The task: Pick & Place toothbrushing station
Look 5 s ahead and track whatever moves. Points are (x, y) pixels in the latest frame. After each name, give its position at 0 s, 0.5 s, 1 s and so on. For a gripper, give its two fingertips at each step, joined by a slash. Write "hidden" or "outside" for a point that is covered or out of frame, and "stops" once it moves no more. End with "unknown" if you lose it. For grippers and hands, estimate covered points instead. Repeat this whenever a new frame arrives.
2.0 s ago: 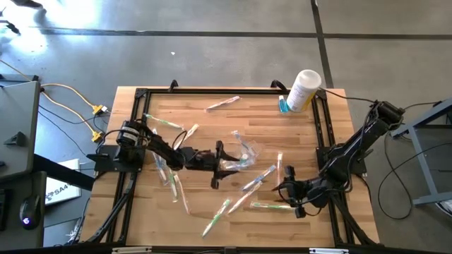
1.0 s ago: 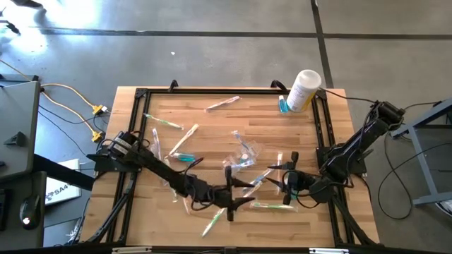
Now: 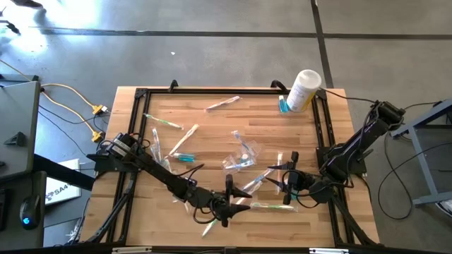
robot's left gripper: (252, 198)/(250, 208) (252, 203)/(249, 213) (245, 190)/(245, 201) (211, 169)/(214, 178) (198, 158)/(203, 167) (190, 153)/(192, 161) (186, 154)/(186, 162) (189, 152)/(189, 160) (186, 152)/(187, 160) (186, 156)/(186, 159) (201, 166)/(201, 168)

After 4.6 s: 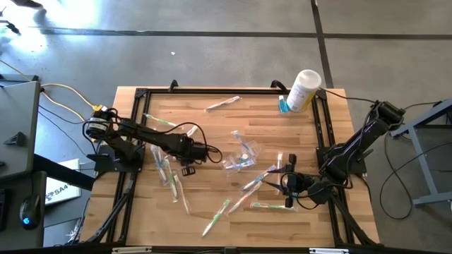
small blue mouthwash bottle: hidden hidden (235, 190) (244, 193) (252, 195) (259, 196) (259, 198) (260, 199) (262, 193) (262, 173) (255, 161)
robot's left gripper: (187, 157)/(187, 159) (205, 168)/(205, 171) (238, 191)/(239, 195) (253, 206)/(252, 210) (261, 196)/(260, 199) (262, 195)/(261, 198) (262, 196)/(261, 199) (262, 194)/(261, 201) (260, 192)/(259, 207) (218, 160)/(226, 169) (215, 165)/(222, 174)
robot's right gripper: (266, 182)/(267, 173) (267, 182)/(268, 173) (265, 187)/(266, 177) (267, 202)/(264, 187) (263, 206)/(259, 184) (261, 205)/(256, 187) (260, 202)/(258, 195) (260, 202)/(258, 197) (266, 197)/(264, 192) (269, 172)/(268, 167) (257, 150)/(256, 147)

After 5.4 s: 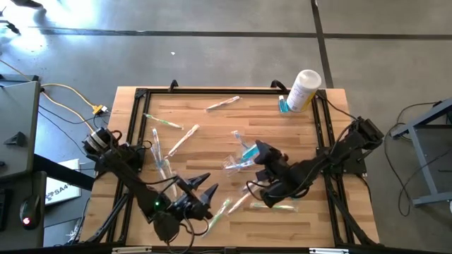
small blue mouthwash bottle: (249, 152) (260, 140) (260, 149) (254, 153) (247, 158) (242, 159) stops
robot's right gripper: (259, 141)/(257, 140) (268, 131)/(266, 131) (266, 140)/(263, 141) (264, 142)/(261, 143) (258, 145)/(255, 145) (248, 150)/(245, 149) (247, 146)/(244, 145) (247, 142)/(244, 142) (248, 143)/(243, 143) (249, 140)/(244, 139) (255, 128)/(252, 125)

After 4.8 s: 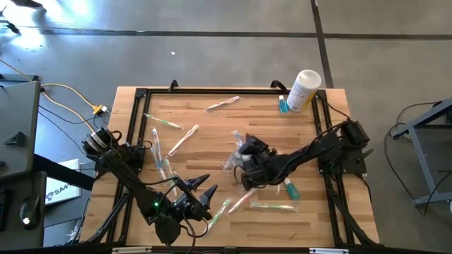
robot's left gripper: (210, 175)/(217, 185) (210, 175)/(218, 185) (211, 176)/(219, 187) (222, 192)/(224, 204) (223, 195)/(225, 207) (226, 157)/(228, 169) (214, 136)/(218, 148) (215, 148)/(217, 160) (215, 152)/(217, 164) (214, 159)/(215, 171) (214, 159)/(215, 171)
robot's right gripper: (252, 135)/(247, 133) (268, 110)/(268, 106) (277, 128)/(282, 122) (287, 140)/(292, 134) (287, 141)/(292, 136) (287, 140)/(292, 135) (284, 148)/(290, 143) (282, 158)/(287, 154) stops

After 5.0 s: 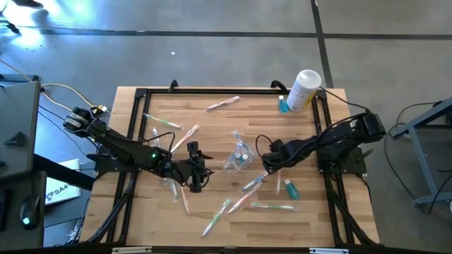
small teal mouthwash bottle: (291, 189) (315, 187) stops
wrapped orange toothbrush: (279, 173) (291, 161) (283, 149) (272, 149) (264, 143) (259, 140) (253, 139) (249, 140) stops
robot's right gripper: (280, 158)/(284, 156) (282, 150)/(282, 150) (276, 140)/(276, 140) (260, 144)/(260, 144) (263, 133)/(263, 132) (258, 132)/(258, 132) (251, 132)/(251, 132) (247, 132)/(248, 129) (246, 141)/(248, 133) (250, 150)/(253, 136) (271, 178)/(268, 163)

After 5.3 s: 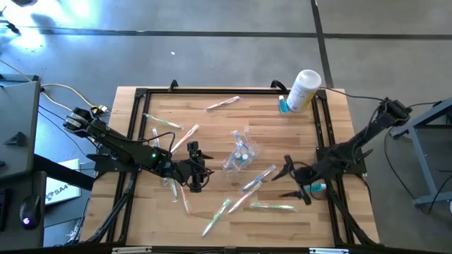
wrapped green toothbrush: (274, 207) (274, 207) (274, 207) (274, 206) (275, 202) (279, 191) (280, 181) (278, 175) (275, 166) (270, 143) (259, 142)
robot's right gripper: (277, 196)/(271, 181) (273, 210)/(269, 196) (272, 213)/(268, 200) (271, 211)/(268, 202) (270, 209)/(270, 208) (275, 191)/(275, 191) (274, 172)/(274, 172) (272, 171)/(272, 171) (277, 159)/(277, 159) (270, 140)/(270, 140) (252, 139)/(252, 139)

